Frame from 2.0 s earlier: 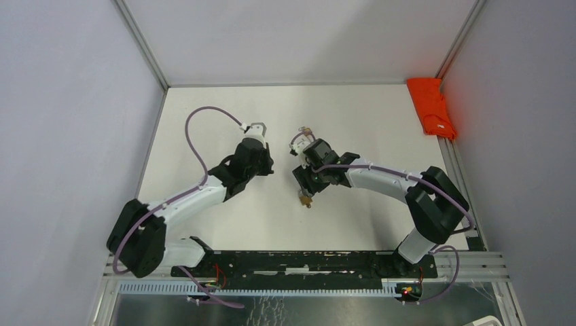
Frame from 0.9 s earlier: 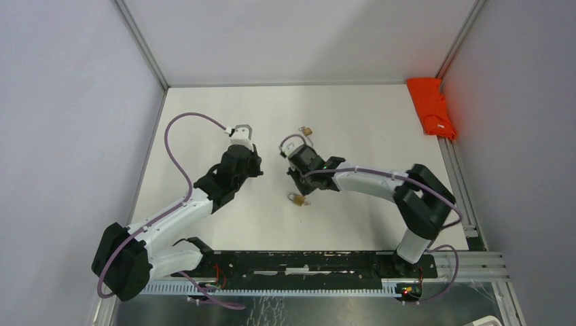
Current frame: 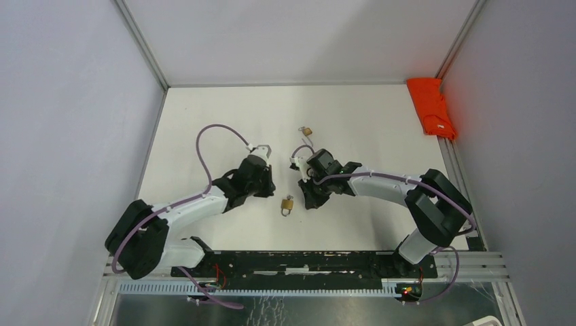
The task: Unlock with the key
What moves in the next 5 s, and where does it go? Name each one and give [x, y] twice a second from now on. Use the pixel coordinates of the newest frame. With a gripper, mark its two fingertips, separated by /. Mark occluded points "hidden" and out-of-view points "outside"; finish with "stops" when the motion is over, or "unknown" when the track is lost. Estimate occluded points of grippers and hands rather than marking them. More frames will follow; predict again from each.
robot's left gripper: [274, 187]/[274, 187] [283, 203]/[283, 203] [288, 196]/[288, 196] [282, 195]/[282, 195] [268, 194]/[268, 194] [271, 199]/[271, 199] [291, 215]/[291, 215] [290, 214]/[290, 214] [276, 210]/[276, 210] [274, 204]/[274, 204] [282, 205]/[287, 207]
robot's right gripper: [306, 207]/[306, 207] [293, 212]/[293, 212] [302, 209]/[306, 206] [297, 206]/[301, 203] [292, 211]/[295, 208] [301, 207]/[307, 202] [321, 172]/[329, 168] [328, 177]/[336, 174] [326, 179]/[333, 175] stops

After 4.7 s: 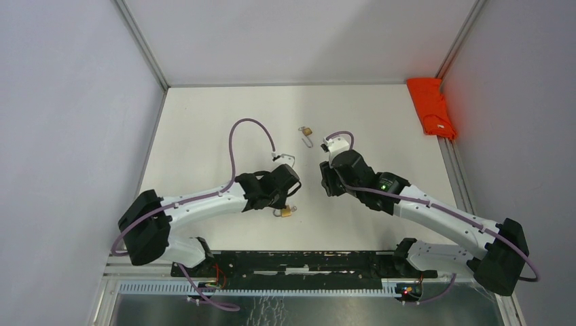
brass padlock with key: [284, 213] [284, 213] [284, 213] [284, 213] [284, 213] [284, 213] [284, 213] [285, 213] [287, 210] [291, 201] [298, 195]
robot's left gripper: [279, 199]/[281, 200] [281, 207]/[288, 208] [277, 207]/[287, 209] [276, 207]/[286, 213] [284, 204]/[292, 213] [282, 207]/[289, 217] [281, 208]/[288, 218] [280, 209]/[286, 219] [284, 209]/[289, 216] [287, 199]/[292, 205] [293, 192]/[297, 199]
robot's right gripper: [323, 182]/[330, 179] [323, 183]/[332, 178] [324, 184]/[332, 180] [323, 186]/[334, 180] [322, 187]/[337, 179] [326, 181]/[343, 171] [328, 175]/[347, 164] [329, 172]/[347, 160] [331, 169]/[349, 158] [346, 175]/[363, 168] [336, 185]/[346, 179]

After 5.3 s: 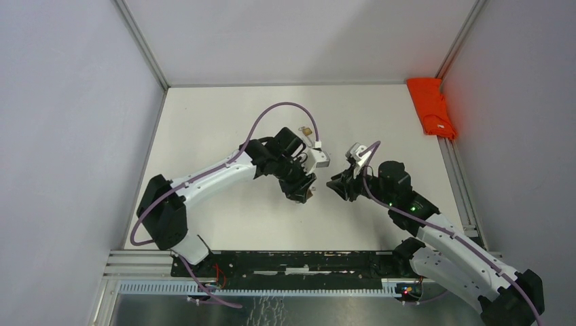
brass padlock with key: [305, 195] [306, 200] [307, 205] [306, 207] [306, 207] [305, 207] [304, 209] [301, 211] [300, 206] [313, 209] [322, 220]
robot's left gripper: [302, 194]/[305, 201] [308, 209]/[307, 216] [307, 205]/[304, 211] [307, 207]/[303, 213] [307, 207]/[303, 213] [307, 208]/[303, 213] [305, 208]/[302, 214] [303, 210]/[300, 215] [300, 202]/[299, 209] [302, 189]/[303, 190] [305, 176]/[305, 176]
robot's right gripper: [326, 183]/[330, 178] [323, 185]/[325, 180] [321, 201]/[322, 191] [315, 207]/[315, 196] [313, 204]/[313, 195] [312, 201]/[312, 194] [311, 200]/[311, 200] [306, 203]/[306, 203] [305, 197]/[305, 197] [309, 198]/[309, 198] [320, 209]/[320, 209]

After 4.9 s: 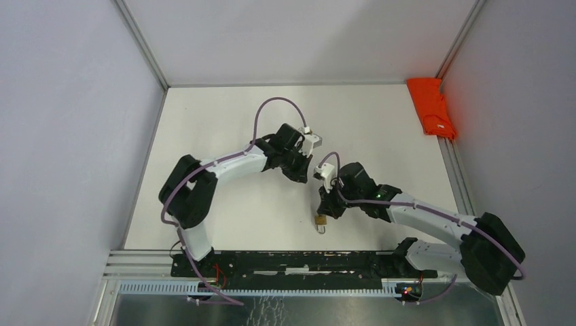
brass padlock with key: [320, 222] [328, 212] [327, 203] [327, 201] [326, 201] [326, 201] [324, 199] [323, 196] [322, 193] [321, 190] [302, 192]
robot's left gripper: [306, 181]/[306, 181] [301, 166]/[301, 166] [309, 171]/[309, 171] [312, 168]/[312, 168] [317, 174]/[317, 174] [315, 173]/[315, 173] [310, 171]/[310, 171] [307, 177]/[307, 177] [311, 184]/[311, 184] [307, 183]/[307, 183] [291, 170]/[291, 170]
robot's right gripper: [318, 211]/[318, 211] [324, 199]/[324, 199] [318, 191]/[328, 185] [329, 195]/[334, 192] [330, 207]/[336, 203] [331, 203]/[333, 201] [331, 199]/[331, 199] [330, 195]/[330, 195] [330, 193]/[330, 193] [330, 187]/[330, 187] [304, 186]/[304, 186]

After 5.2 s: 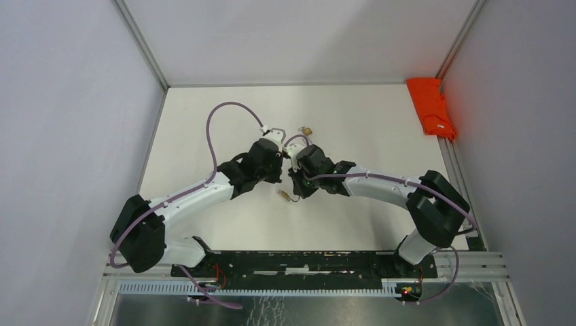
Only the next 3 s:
brass padlock with key: [287, 195] [296, 195] [301, 181] [302, 172] stops
robot's left gripper: [282, 172]/[282, 172] [290, 175]/[290, 175] [289, 173]/[289, 173] [285, 170]/[285, 170] [280, 167]/[280, 167] [275, 158]/[275, 158] [273, 157]/[273, 157]
robot's right gripper: [295, 192]/[295, 192] [307, 193]/[307, 193] [313, 178]/[313, 178] [311, 170]/[316, 167] [307, 159]/[327, 148] [322, 139]/[346, 129] [326, 143]/[349, 134]

